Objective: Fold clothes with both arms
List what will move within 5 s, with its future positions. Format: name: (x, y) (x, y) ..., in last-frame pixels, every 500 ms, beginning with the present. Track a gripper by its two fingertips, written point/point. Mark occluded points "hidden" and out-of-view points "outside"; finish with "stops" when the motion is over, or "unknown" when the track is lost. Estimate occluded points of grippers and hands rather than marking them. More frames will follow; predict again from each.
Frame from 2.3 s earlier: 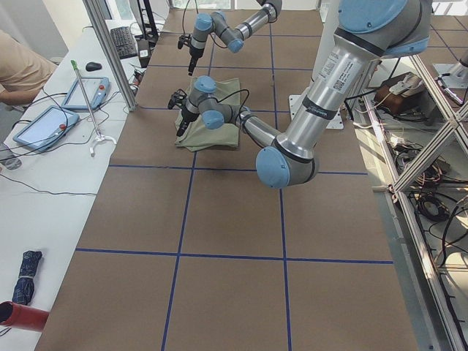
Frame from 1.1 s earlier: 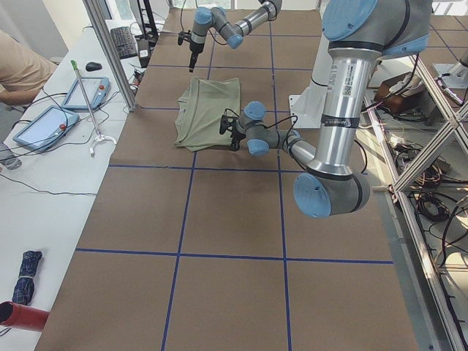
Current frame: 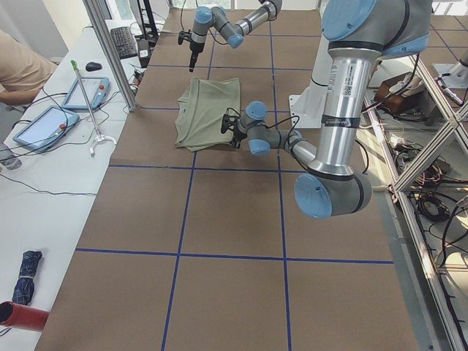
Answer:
olive green shirt: (209, 115) (204, 120) (195, 127) (183, 135) (178, 139) (178, 139) (178, 139) (178, 139) (178, 139) (179, 138) (183, 135)
robot's left gripper: (232, 143)/(232, 143) (206, 157)/(206, 156) (155, 159)/(155, 158) (135, 155)/(136, 154) (143, 148)/(153, 138) (149, 147)/(160, 135) stops
robot's right gripper: (191, 72)/(194, 63) (191, 72)/(194, 63) (191, 72)/(194, 63) (192, 74)/(195, 65) (188, 85)/(194, 78) (186, 103)/(190, 98) (189, 109)/(192, 104) (190, 110)/(193, 105) (191, 111)/(194, 106) stops

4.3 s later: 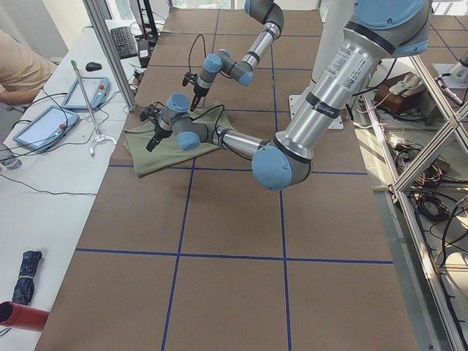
olive green shirt: (178, 139) (181, 136) (185, 133) (191, 128) (201, 121) (211, 115) (216, 112) stops
robot's right gripper: (192, 111)/(194, 106) (192, 110)/(193, 108) (195, 106)/(195, 105) (214, 98)/(214, 97) (239, 87)/(239, 87) (243, 90)/(243, 84) (244, 99)/(244, 90) (249, 102)/(247, 95) (253, 103)/(251, 96) (255, 102)/(252, 96) (254, 97)/(254, 97)

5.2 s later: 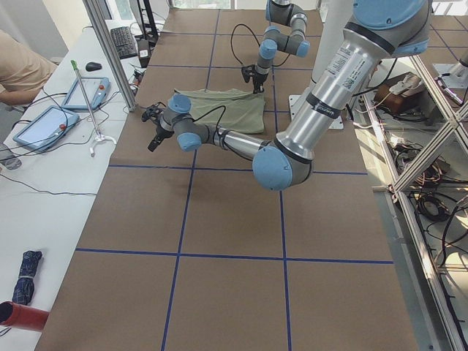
robot's left gripper: (152, 150)/(162, 138) (156, 149)/(166, 137) (157, 149)/(167, 136) (160, 147)/(170, 135) (162, 147)/(172, 135) (162, 147)/(172, 135) (162, 147)/(172, 135) (167, 141)/(176, 128) (195, 126)/(200, 110) (240, 121)/(241, 105) (261, 126)/(257, 113)
robot's right gripper: (255, 94)/(255, 94) (258, 87)/(258, 87) (256, 91)/(255, 83) (237, 89)/(236, 78) (226, 93)/(225, 81) (225, 93)/(224, 81) (221, 86)/(219, 74) (216, 82)/(215, 72) (218, 79)/(220, 71) (238, 77)/(242, 74) (247, 79)/(253, 78)

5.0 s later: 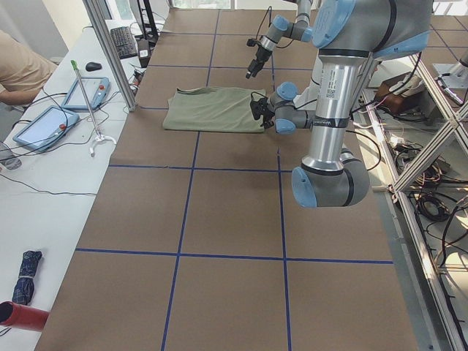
robot's left gripper: (262, 126)/(258, 113) (263, 130)/(259, 118) (263, 131)/(259, 119) (263, 132)/(259, 120) (263, 133)/(259, 121) (263, 131)/(260, 122) (260, 126)/(260, 125) (261, 124)/(260, 124) stops
robot's right gripper: (247, 79)/(253, 78) (248, 80)/(254, 78) (248, 80)/(254, 79) (249, 81)/(255, 79) (250, 82)/(255, 80) (251, 83)/(256, 81) (252, 84)/(258, 83) (256, 94)/(263, 91) (256, 97)/(263, 93) (255, 99)/(262, 95) (257, 100)/(259, 99)

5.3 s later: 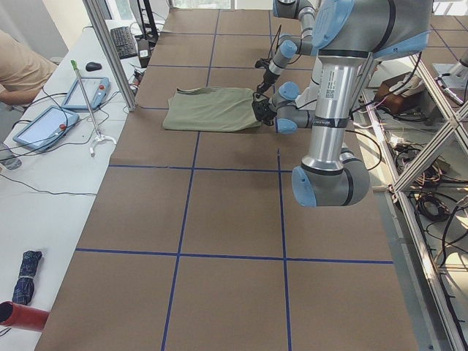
olive green shirt: (214, 110) (223, 109) (232, 109) (236, 110) (233, 112) stops
robot's left gripper: (260, 120)/(260, 120) (270, 98)/(270, 97) (277, 83)/(277, 82) (245, 96)/(245, 96) (222, 112)/(222, 112) (214, 118)/(214, 117) (210, 121)/(212, 113) (208, 121)/(212, 107) stops
robot's right gripper: (257, 98)/(258, 98) (264, 79)/(265, 78) (269, 64)/(269, 63) (245, 77)/(245, 77) (230, 87)/(230, 86) (223, 91)/(224, 91) (214, 90)/(220, 85) (226, 99)/(232, 90) (231, 106)/(235, 96) (213, 101)/(217, 90) (198, 90)/(203, 80)

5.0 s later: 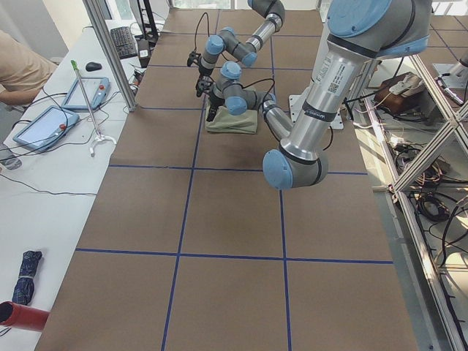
robot's right gripper: (198, 90)/(203, 80) (204, 93)/(210, 83) (219, 97)/(221, 84) (216, 91)/(215, 78) (205, 84)/(204, 71) (206, 91)/(210, 82) (213, 99)/(217, 91) (214, 100)/(217, 93) (215, 97)/(215, 97) (211, 91)/(211, 91) (210, 89)/(210, 89)

